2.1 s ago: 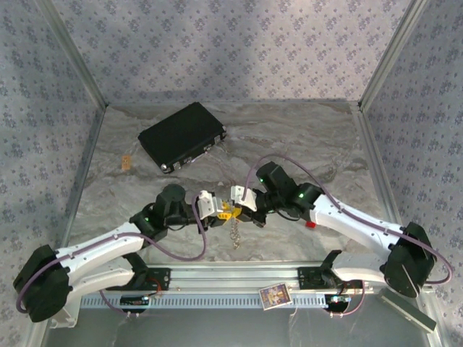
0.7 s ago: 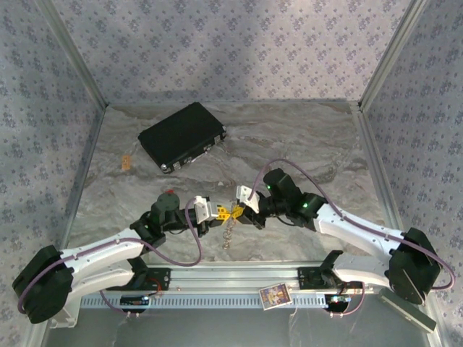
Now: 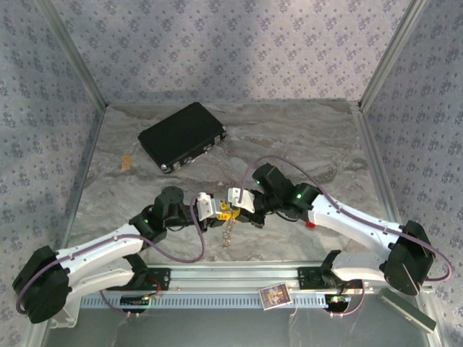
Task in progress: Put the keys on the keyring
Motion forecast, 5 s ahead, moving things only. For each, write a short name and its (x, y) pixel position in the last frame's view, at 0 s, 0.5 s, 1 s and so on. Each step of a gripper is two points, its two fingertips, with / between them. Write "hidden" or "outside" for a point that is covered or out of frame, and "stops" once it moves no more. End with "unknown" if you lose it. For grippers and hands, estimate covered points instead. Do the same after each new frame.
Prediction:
robot's right gripper: (233, 216)/(233, 215) (234, 216)/(235, 214) (239, 223)/(240, 217) (234, 225)/(236, 217) (229, 221)/(233, 212) (231, 215)/(233, 210) (231, 215)/(234, 208) (227, 219)/(231, 209) (228, 220)/(234, 206) (232, 221)/(237, 207) (227, 220)/(232, 207)

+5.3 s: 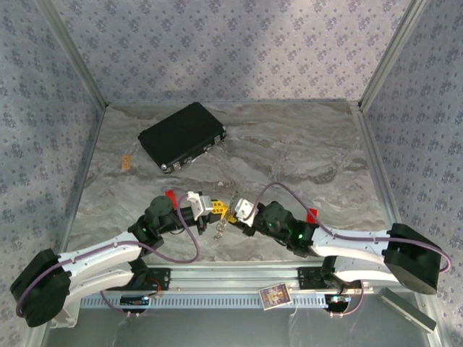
metal keyring plate with rings: (227, 215) (228, 216) (230, 218) (230, 219) (223, 218) (211, 216) (196, 218) (194, 225) (201, 225) stops
robot's left gripper: (228, 207)/(228, 208) (227, 207)/(228, 207) (227, 207)/(227, 207) (226, 208)/(226, 208) (224, 202)/(227, 213) (184, 177)/(199, 189) (120, 169)/(142, 168) (126, 174)/(148, 173) (133, 176)/(155, 175) (123, 176)/(150, 171) (127, 176)/(153, 173)
robot's right gripper: (228, 214)/(233, 205) (230, 211)/(234, 203) (233, 206)/(233, 206) (236, 207)/(236, 206) (238, 203)/(238, 203) (235, 197)/(235, 197) (186, 207)/(186, 207) (216, 209)/(216, 209) (239, 217)/(240, 208) (278, 178)/(292, 170) (311, 175)/(325, 174)

